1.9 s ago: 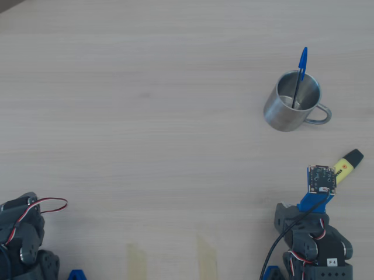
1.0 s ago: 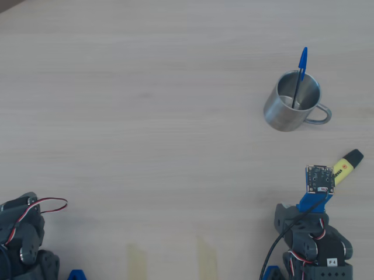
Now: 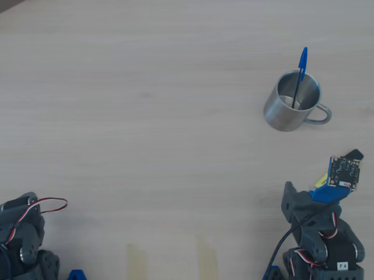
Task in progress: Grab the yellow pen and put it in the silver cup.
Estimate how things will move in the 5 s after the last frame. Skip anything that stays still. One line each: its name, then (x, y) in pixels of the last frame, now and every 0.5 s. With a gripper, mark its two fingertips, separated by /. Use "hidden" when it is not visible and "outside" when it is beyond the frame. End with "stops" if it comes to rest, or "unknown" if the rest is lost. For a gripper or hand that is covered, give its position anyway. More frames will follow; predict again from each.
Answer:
gripper: (292, 174)/(299, 184) (309, 151)/(318, 170) (336, 124)/(344, 149) (363, 121)/(368, 147) (361, 123)/(366, 149) (350, 131)/(356, 154) (342, 137)/(348, 159) (334, 149)/(340, 171) (331, 159)/(336, 180) (330, 159)/(335, 180) (332, 158)/(336, 173)

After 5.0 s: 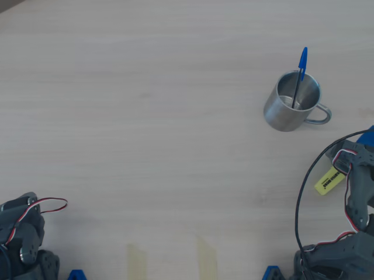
yellow highlighter with black cap: (339, 172) (337, 171) (336, 171) (334, 171) (330, 169) (332, 160) (338, 150) (341, 133) (340, 122) (340, 110) (335, 89)
gripper: (332, 158)/(336, 173) (332, 158)/(335, 170) (332, 158)/(334, 168) (332, 159)/(335, 169) (330, 154)/(333, 163) (334, 143)/(337, 153) (342, 133)/(344, 142) (342, 113)/(344, 123) (345, 102)/(348, 112) (339, 94)/(342, 104) (338, 67)/(341, 75)

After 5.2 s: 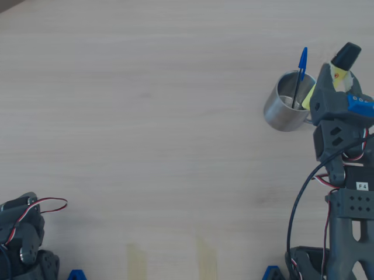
yellow highlighter with black cap: (331, 78) (324, 63) (323, 64) (321, 64) (319, 65) (308, 70) (303, 74) (304, 71) (304, 65) (303, 59) (308, 59)
gripper: (336, 58)/(340, 66) (331, 46)/(335, 52) (328, 43)/(332, 47) (328, 42)/(332, 45) (323, 53)/(328, 56) (309, 58)/(313, 62) (305, 63)/(309, 66) (306, 62)/(311, 65) (304, 55)/(309, 58) (303, 46)/(308, 49) (310, 46)/(315, 49)

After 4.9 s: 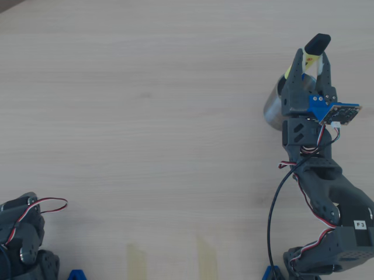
yellow highlighter with black cap: (307, 58) (313, 64) (313, 76) (314, 80) (315, 84) (315, 85) (314, 87) (312, 90) (305, 91) stops
gripper: (309, 46)/(314, 49) (315, 53)/(319, 56) (311, 64)/(316, 69) (314, 67)/(318, 72) (316, 74)/(320, 79) (314, 79)/(319, 84) (314, 79)/(319, 84) (314, 79)/(321, 88) (310, 77)/(323, 92) (305, 77)/(319, 93) (303, 77)/(317, 95)

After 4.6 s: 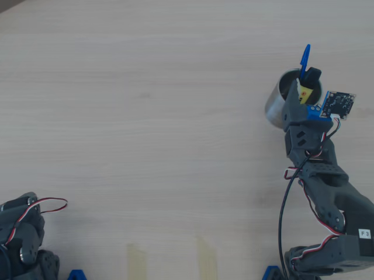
gripper: (303, 76)/(317, 93) (303, 77)/(317, 95) (301, 66)/(316, 82) (300, 73)/(315, 87) (302, 85)/(317, 98) (302, 100)/(316, 111) (300, 114)/(313, 128) (307, 120)/(320, 134) (306, 131)/(319, 148) (302, 145)/(315, 163) (293, 163)/(308, 184)

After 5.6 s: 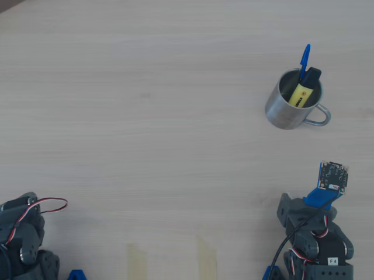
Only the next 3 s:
gripper: (288, 187)/(305, 210) (287, 198)/(304, 222) (286, 198)/(303, 219) (286, 198)/(293, 207) (287, 199)/(287, 199) stops

